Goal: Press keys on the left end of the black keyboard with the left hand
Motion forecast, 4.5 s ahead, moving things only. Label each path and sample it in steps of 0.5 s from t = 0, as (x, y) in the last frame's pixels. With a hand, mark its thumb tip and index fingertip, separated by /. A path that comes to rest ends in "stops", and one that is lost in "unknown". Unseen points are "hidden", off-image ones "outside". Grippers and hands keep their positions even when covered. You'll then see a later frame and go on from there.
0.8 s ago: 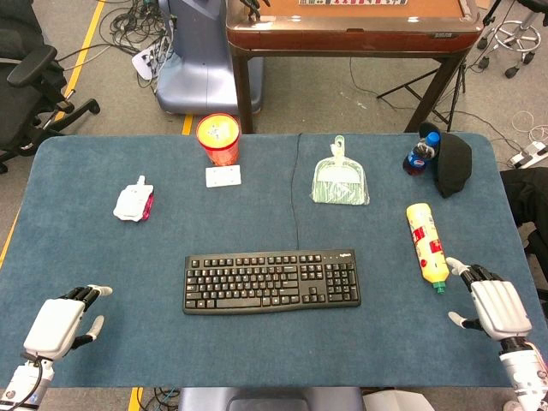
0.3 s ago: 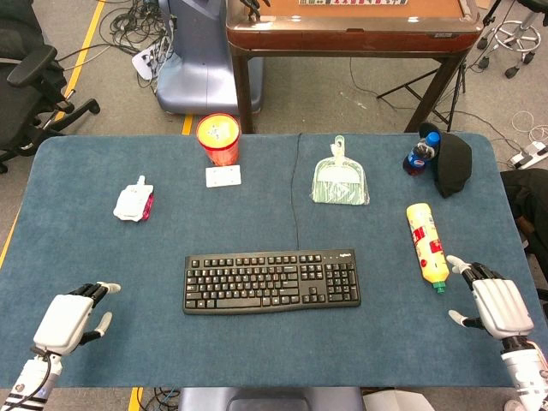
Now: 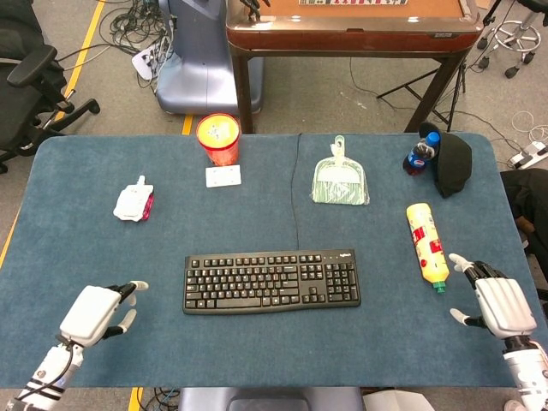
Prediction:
left robot hand: (134, 311)/(147, 286) (167, 307)/(184, 283) (182, 307)/(198, 286) (194, 307)/(210, 287) (197, 305)/(212, 286) (198, 306)/(212, 287) (198, 307)/(213, 288) (194, 304)/(209, 283) (164, 301)/(178, 271) (128, 302)/(140, 263)

